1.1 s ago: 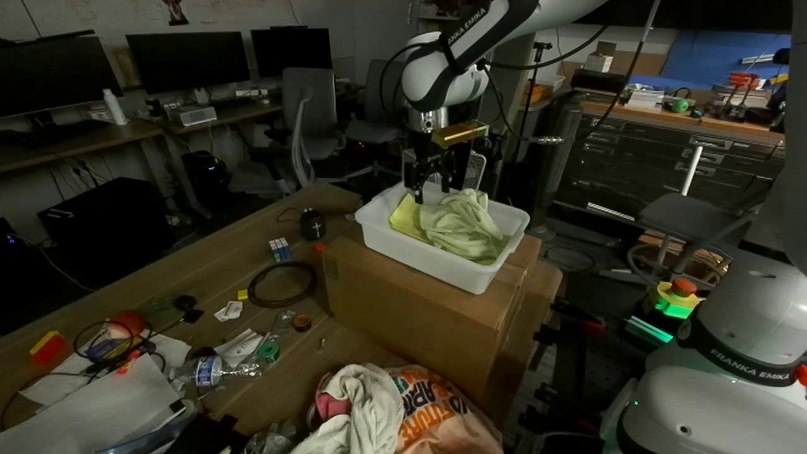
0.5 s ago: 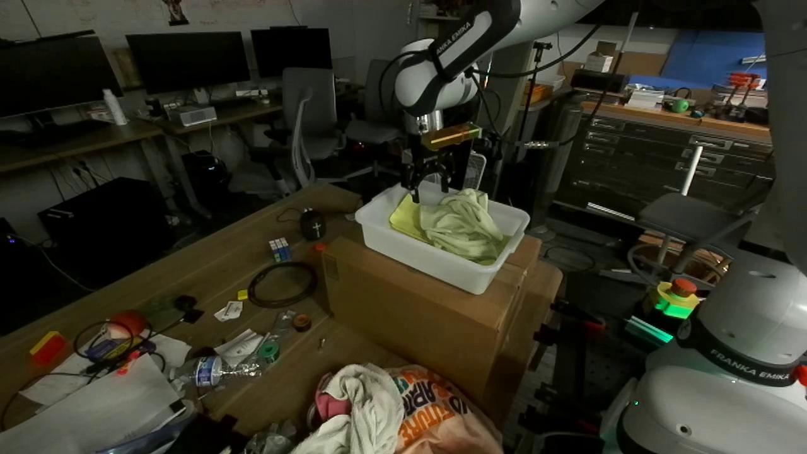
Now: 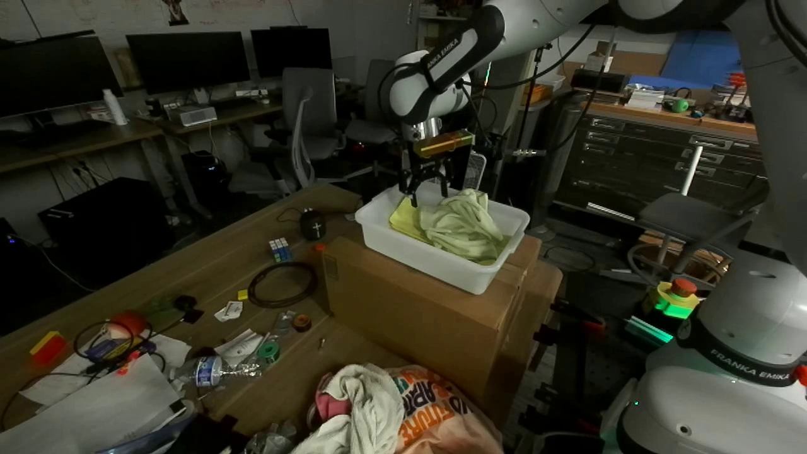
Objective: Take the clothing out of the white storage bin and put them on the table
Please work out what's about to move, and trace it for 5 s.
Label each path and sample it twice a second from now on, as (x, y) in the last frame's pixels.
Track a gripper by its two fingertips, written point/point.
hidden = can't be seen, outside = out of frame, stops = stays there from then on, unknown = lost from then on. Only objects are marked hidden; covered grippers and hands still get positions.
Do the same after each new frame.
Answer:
pale green towel: (463, 227) (463, 231) (464, 231) (461, 230) (457, 228) (432, 201) (419, 165) (418, 181) (418, 204) (417, 256) (415, 339)
yellow cloth: (421, 223) (421, 228) (420, 227) (419, 225) (418, 221) (410, 190) (394, 139) (375, 152) (356, 174) (347, 233) (350, 336)
gripper: (445, 196)/(417, 205) (445, 214)/(418, 225) (445, 218)/(418, 229) (437, 222)/(425, 227) (429, 220)/(427, 221) (420, 171)/(418, 172) (420, 124)/(418, 124) (417, 126)/(415, 125) (399, 161)/(396, 160) (384, 149)/(381, 148) (396, 147)/(380, 145)

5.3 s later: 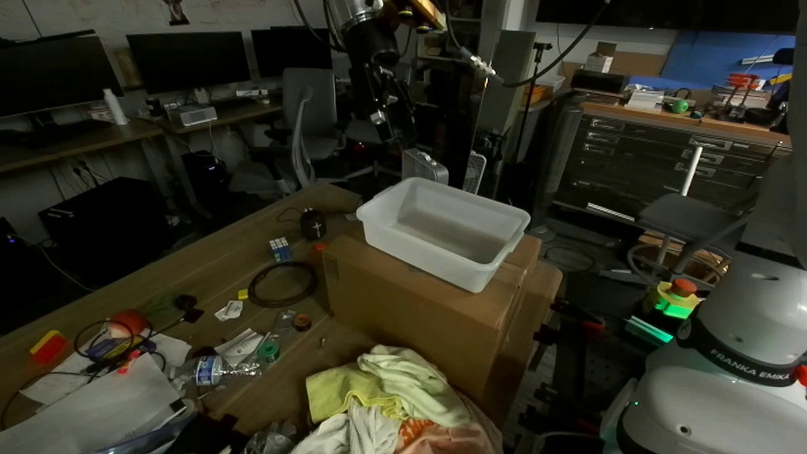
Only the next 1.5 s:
gripper: (413, 139)/(391, 140) (458, 132)/(438, 133) (473, 137)/(456, 139) (468, 139)/(451, 142)

